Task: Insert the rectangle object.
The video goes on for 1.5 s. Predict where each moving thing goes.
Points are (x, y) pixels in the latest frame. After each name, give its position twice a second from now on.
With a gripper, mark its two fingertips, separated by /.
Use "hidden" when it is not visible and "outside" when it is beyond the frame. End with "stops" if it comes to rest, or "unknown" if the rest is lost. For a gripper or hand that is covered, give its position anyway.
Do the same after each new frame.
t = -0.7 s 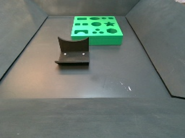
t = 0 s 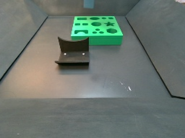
blue rectangular block: (89, 1) (84, 6) (83, 8) (83, 11)
robot gripper: outside (78, 2)/(90, 3) (78, 6)/(89, 6) (78, 9)/(89, 10)

